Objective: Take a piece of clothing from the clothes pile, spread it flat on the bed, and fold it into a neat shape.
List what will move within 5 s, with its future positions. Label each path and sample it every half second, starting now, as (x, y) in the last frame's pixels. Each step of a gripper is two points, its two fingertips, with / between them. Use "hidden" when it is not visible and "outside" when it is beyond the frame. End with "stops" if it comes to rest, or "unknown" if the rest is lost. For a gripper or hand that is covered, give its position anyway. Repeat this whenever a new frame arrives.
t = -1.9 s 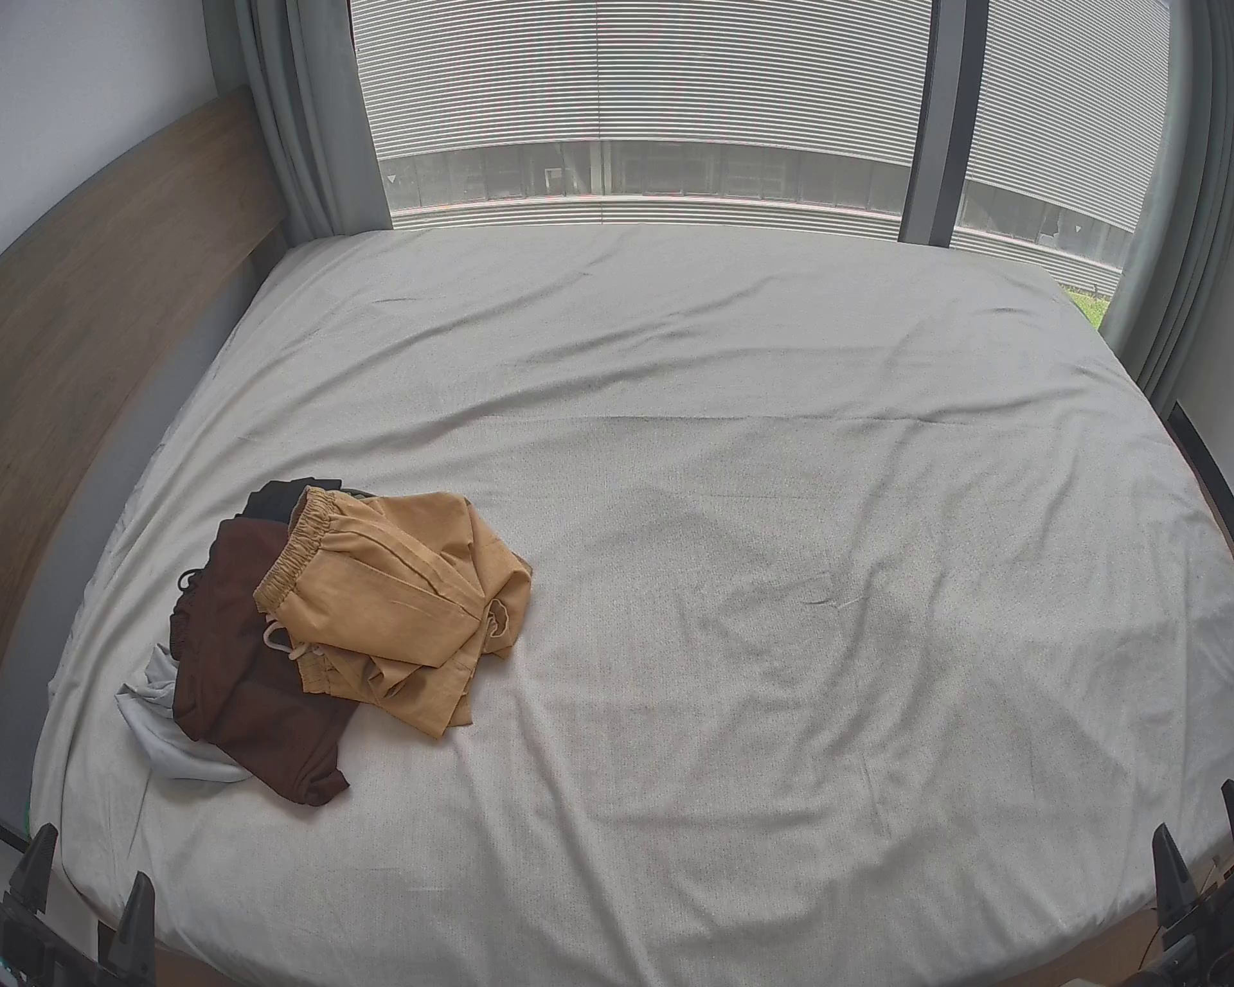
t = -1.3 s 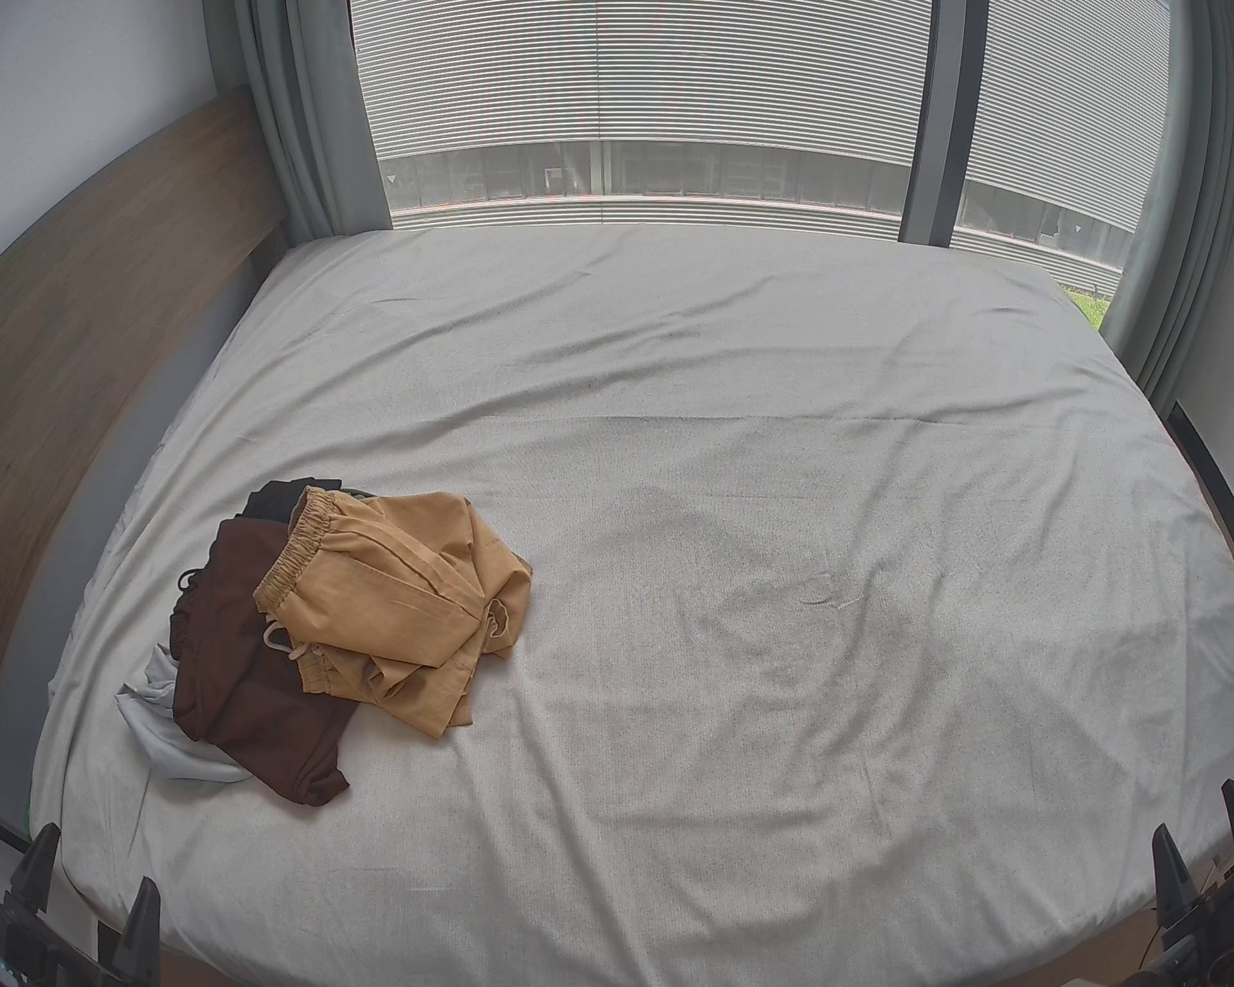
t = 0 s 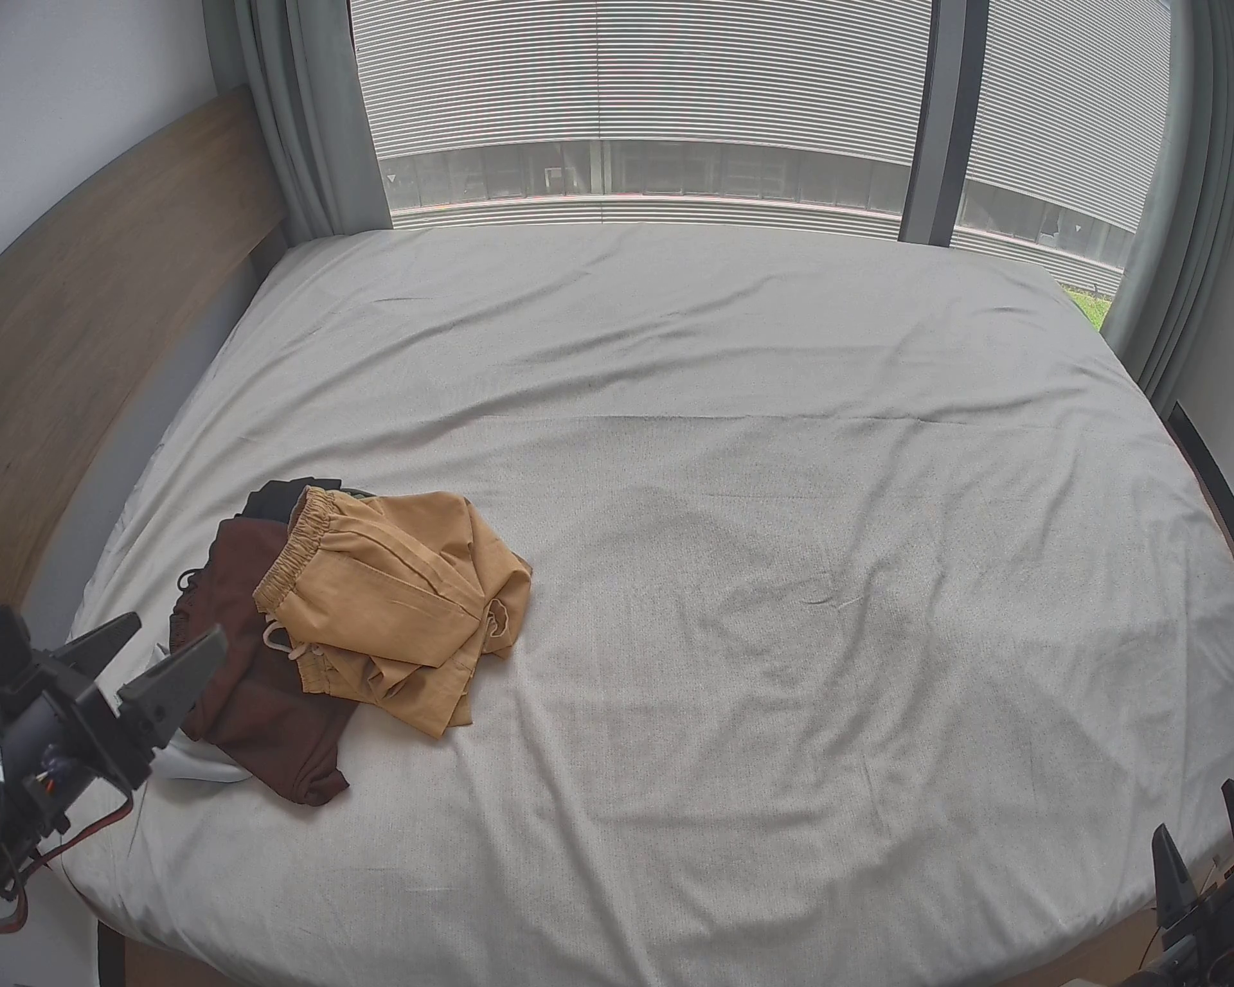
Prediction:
robot's left gripper: (134, 615)/(212, 632) (185, 576)/(270, 571) (219, 547)/(297, 531) (260, 522)/(337, 504) (283, 509)/(355, 498) (310, 521)/(376, 515) (311, 529)/(371, 523) (344, 546)/(349, 545) (368, 514)/(371, 513) (382, 492)/(385, 490) (423, 451)/(425, 446)

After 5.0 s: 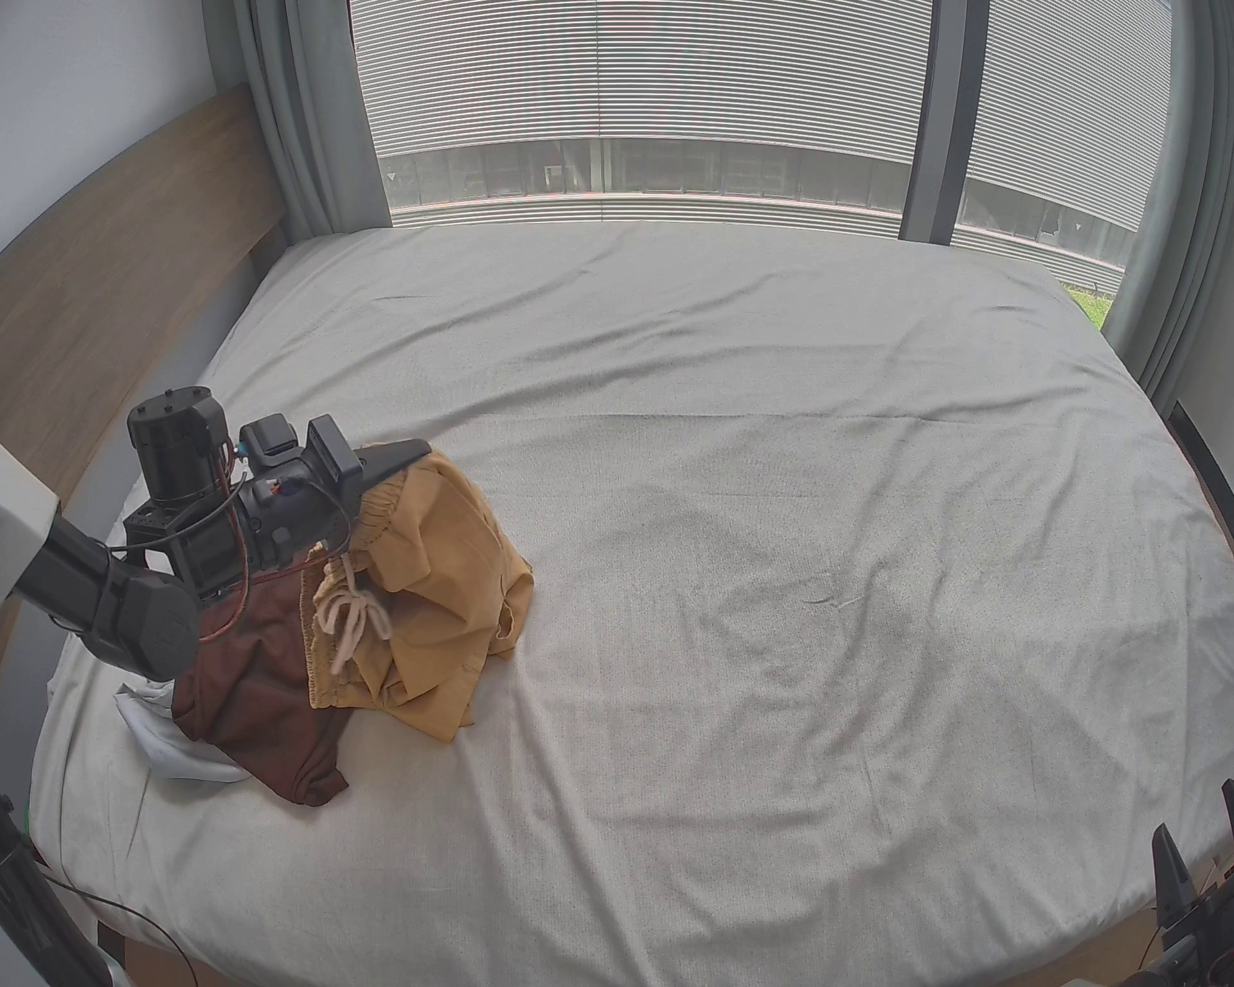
tan drawstring shorts: (415, 590) (434, 559) (481, 569) (528, 578) (591, 566) (659, 548) (676, 561) (693, 574) (666, 584) (637, 595) (625, 611)
robot's left gripper: (423, 451)/(425, 446) (422, 353)/(420, 345) (400, 217)/(394, 208) (504, 282)/(499, 273) (612, 281)/(608, 271) (717, 211)/(711, 200) (838, 170)/(831, 158) (711, 298)/(707, 290) (585, 350)/(583, 343) (501, 410)/(501, 405) (463, 451)/(463, 447)

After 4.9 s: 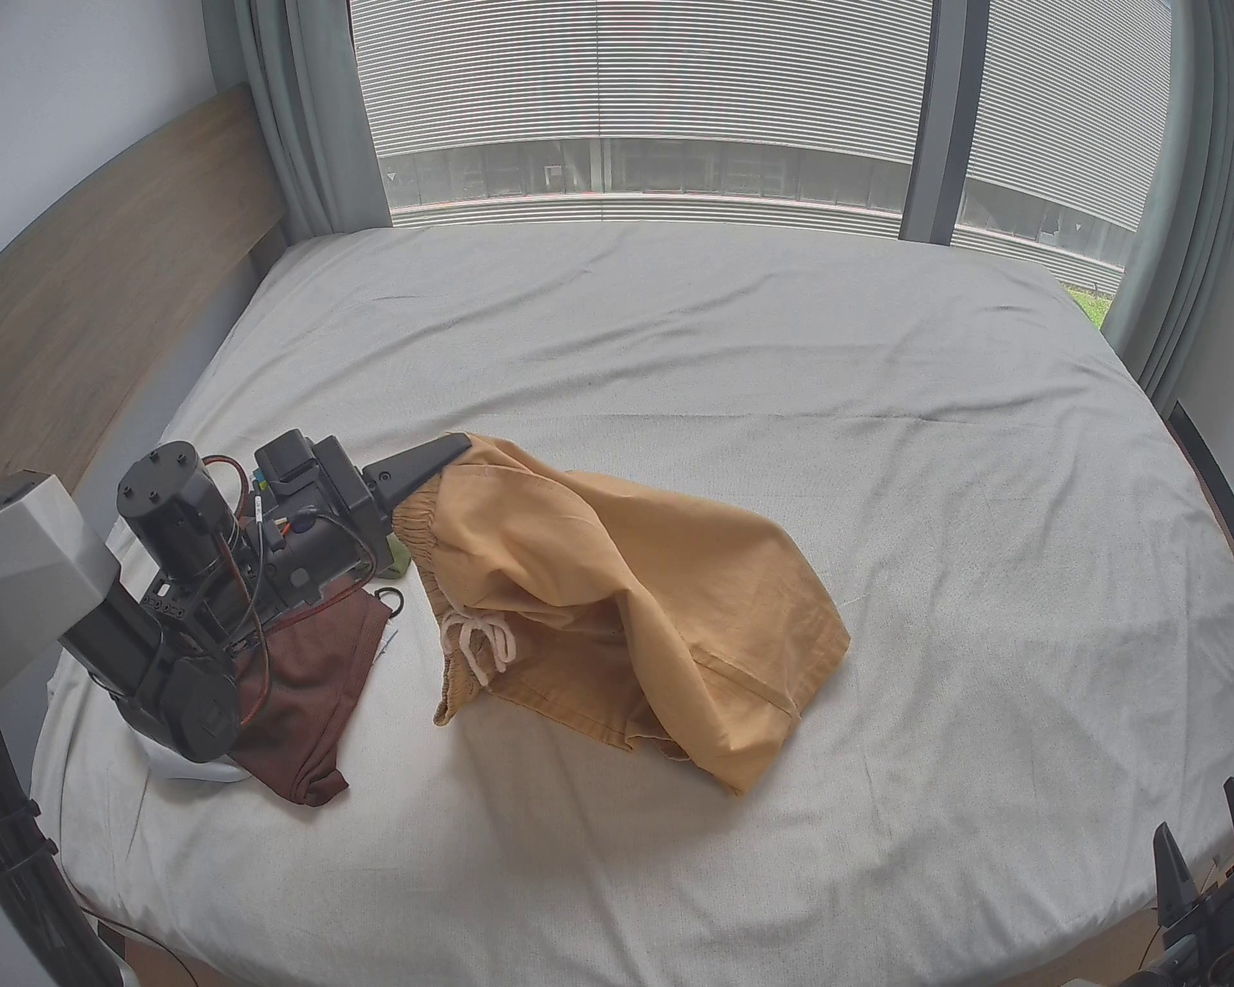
robot's left gripper: (463, 445)/(463, 441) (475, 467)/(475, 463) (475, 478)/(476, 474) (471, 475)/(472, 471) (469, 469)/(470, 465) (462, 470)/(464, 467) (457, 471)/(458, 468) (447, 487)/(449, 485) (447, 485)/(448, 482) (446, 468)/(448, 466) (445, 462)/(447, 460)
robot's right gripper: (1166, 820)/(1230, 778) (1167, 819)/(1230, 778) (1168, 818)/(1231, 777) (1230, 761)/outside (1233, 556)/(1233, 559) (999, 516)/(1030, 547) (901, 580)/(949, 606) (829, 639)/(877, 665) (792, 688)/(839, 718) (767, 684)/(810, 719) (755, 680)/(794, 712)

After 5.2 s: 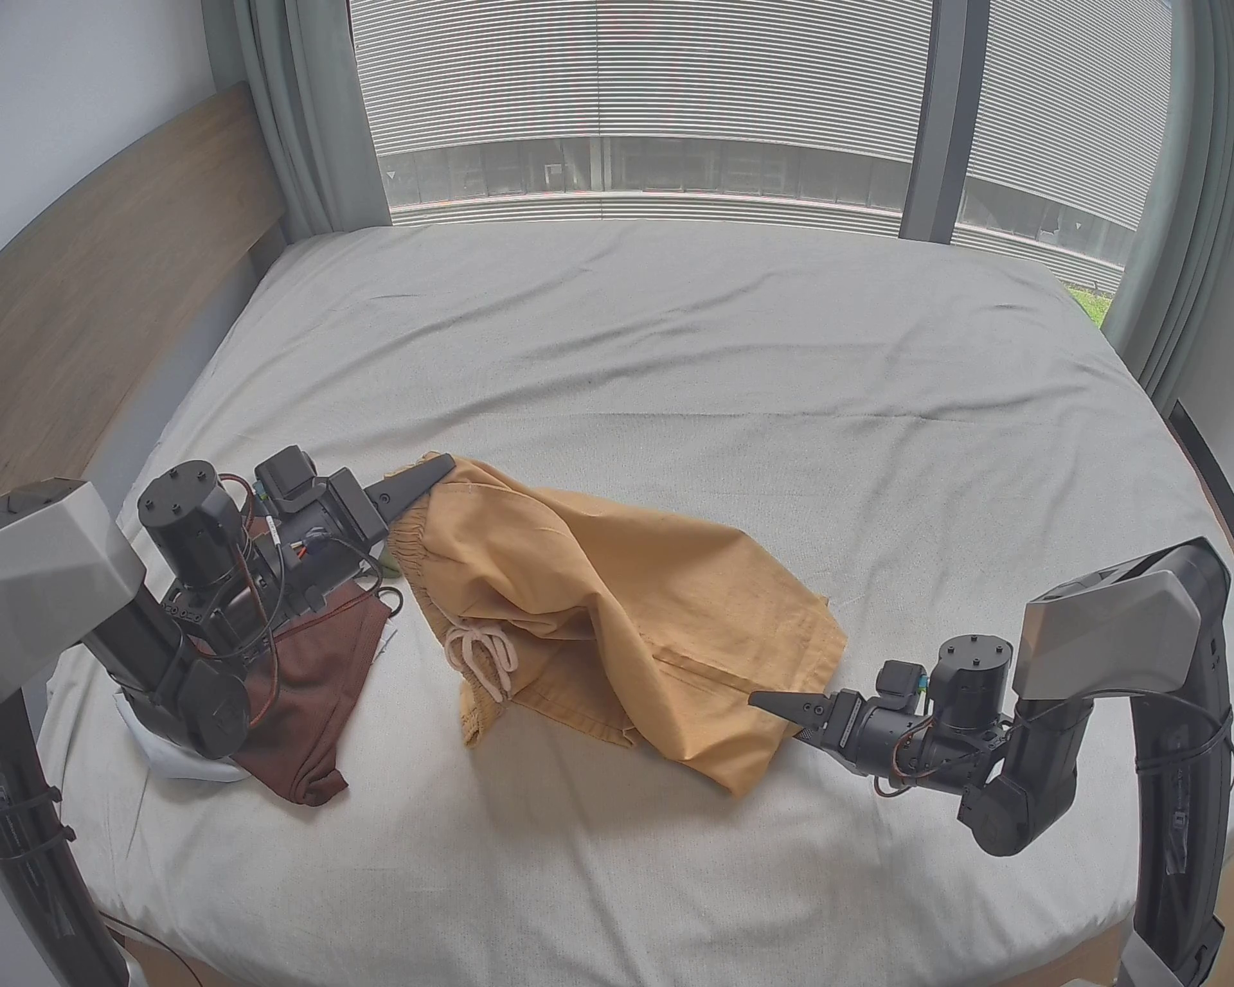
tan drawstring shorts: (613, 617) (615, 617) (615, 617) (617, 617) (617, 608) (629, 594) (642, 580) (645, 565) (640, 554) stops
robot's left gripper: (446, 463)/(447, 461) (444, 462)/(446, 460) (446, 465)/(448, 463) (448, 469)/(450, 466) (443, 459)/(444, 456) (423, 447)/(425, 445) (402, 460)/(403, 458) (387, 439)/(388, 437) (359, 421)/(360, 418) (357, 429)/(358, 426) (366, 435)/(367, 433)
robot's right gripper: (754, 693)/(793, 723) (766, 668)/(800, 699) (737, 659)/(773, 687) (742, 664)/(765, 682) (771, 652)/(773, 654) (850, 554)/(851, 555) (908, 487)/(908, 488) (933, 459)/(933, 461) (948, 445)/(948, 447) (951, 444)/(951, 446) (946, 432)/(947, 434)

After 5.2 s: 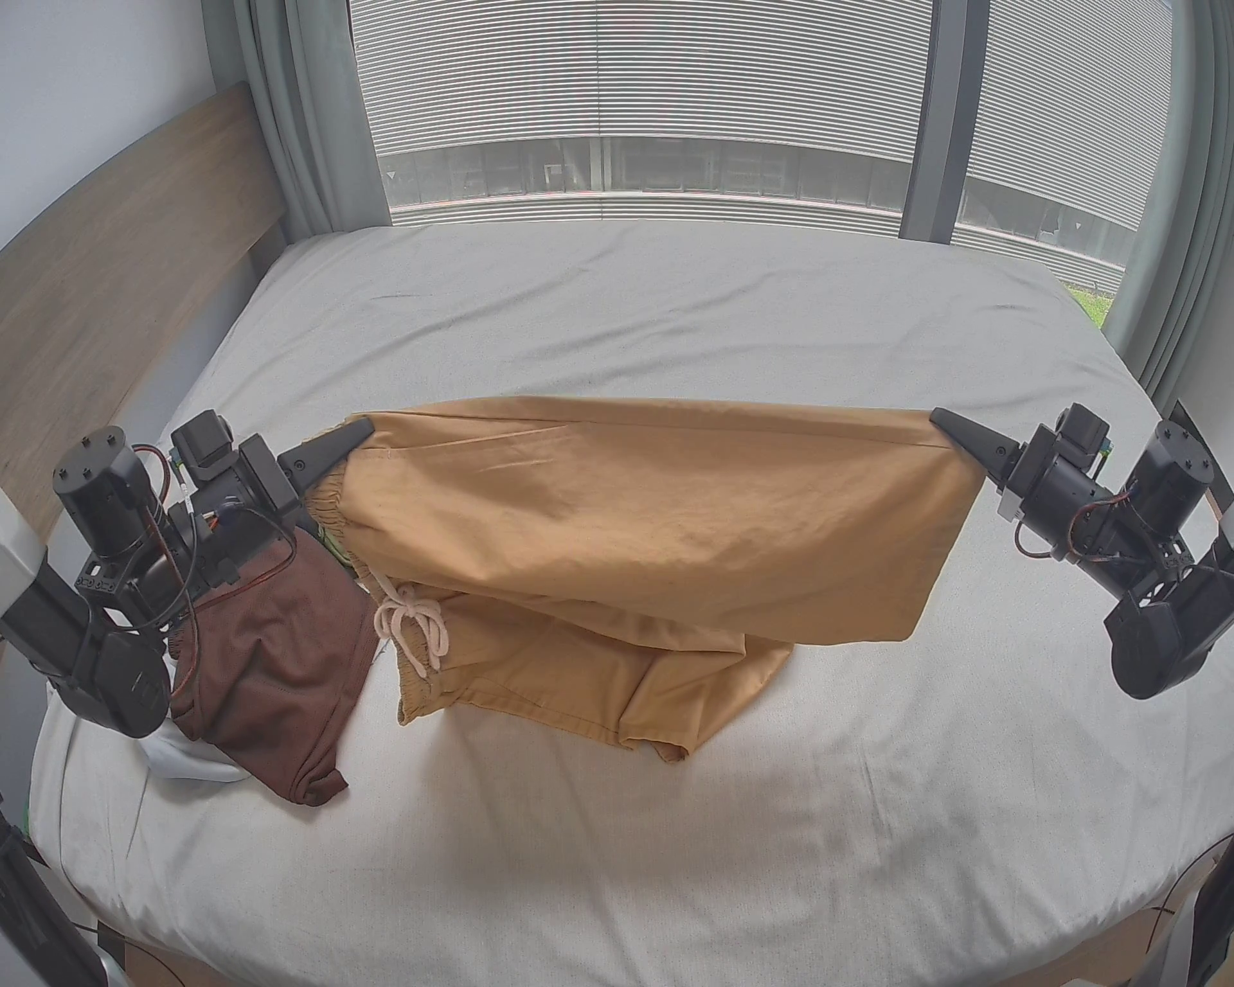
tan drawstring shorts: (634, 551) (640, 541) (648, 536) (652, 533) (657, 532) (634, 560) (617, 581) stops
robot's left gripper: (362, 427)/(363, 424) (395, 406)/(396, 403) (419, 394)/(421, 392) (445, 386)/(447, 384) (462, 382)/(464, 380) (457, 401)/(491, 360) (443, 424)/(489, 382) (432, 440)/(487, 404) (415, 478)/(472, 444) (416, 542)/(468, 520) (438, 575)/(491, 557)
robot's right gripper: (939, 411)/(939, 413) (938, 396)/(938, 398) (922, 389)/(923, 391) (910, 385)/(911, 387) (910, 383)/(911, 385) (902, 357)/(919, 386) (911, 402)/(930, 428) (907, 441)/(927, 463) (877, 507)/(905, 520) (839, 564)/(873, 569) (806, 604)/(841, 605)

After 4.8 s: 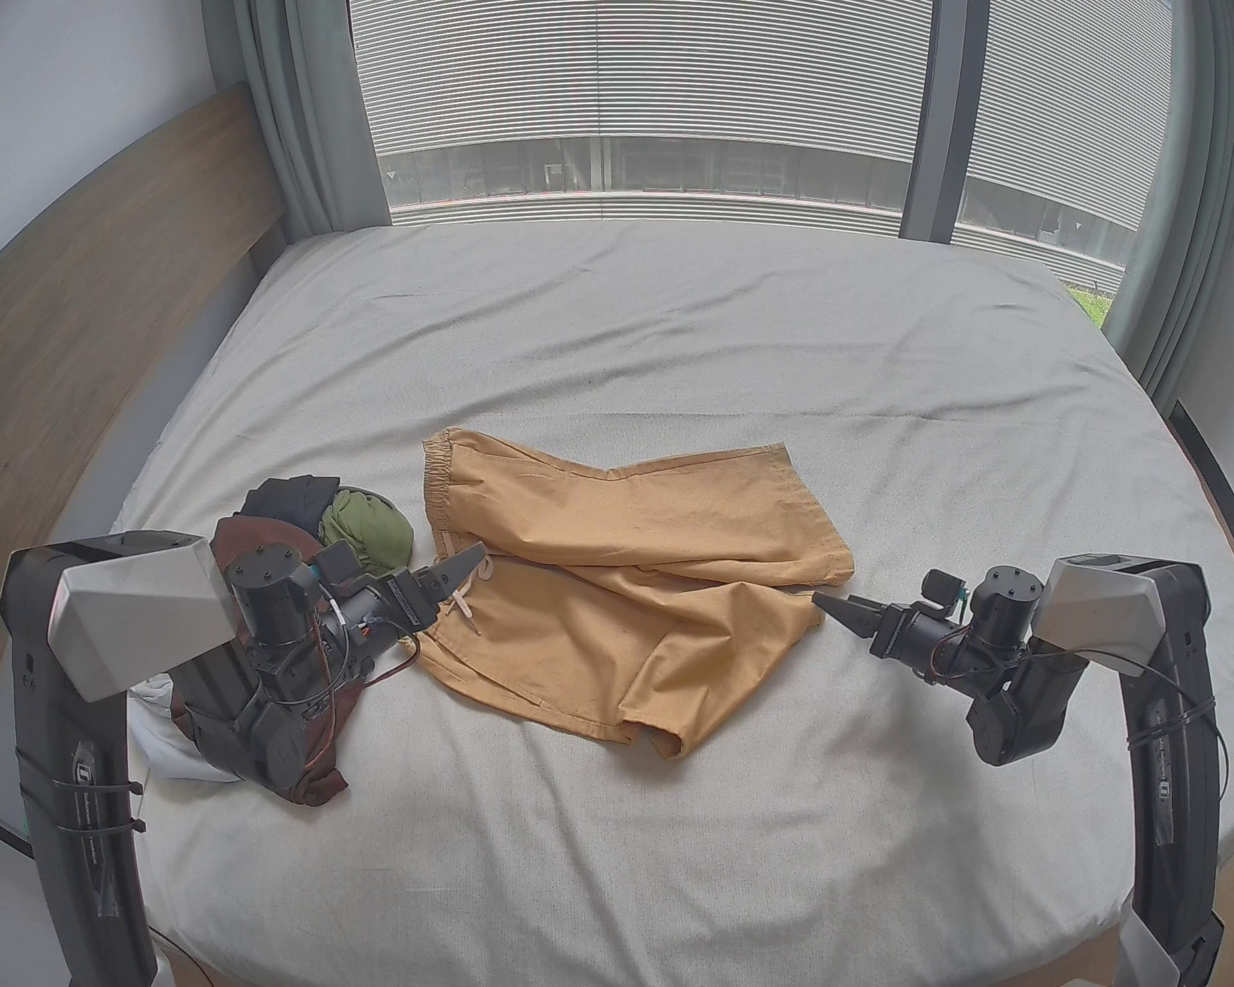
tan drawstring shorts: (617, 584) (617, 584) (617, 584) (619, 585) (624, 588) (632, 592) (642, 601) stops
robot's left gripper: (427, 569)/(480, 548) (441, 580)/(494, 562) (442, 583)/(495, 565) stops
robot's right gripper: (818, 592)/(853, 595) (804, 613)/(840, 612) (802, 627)/(843, 609) (799, 619)/(823, 608) (813, 618)/(816, 617) (849, 614)/(852, 613) (865, 590)/(867, 590) (854, 598)/(861, 596) (833, 639)/(875, 634) (790, 651)/(829, 654) (774, 648)/(802, 657)

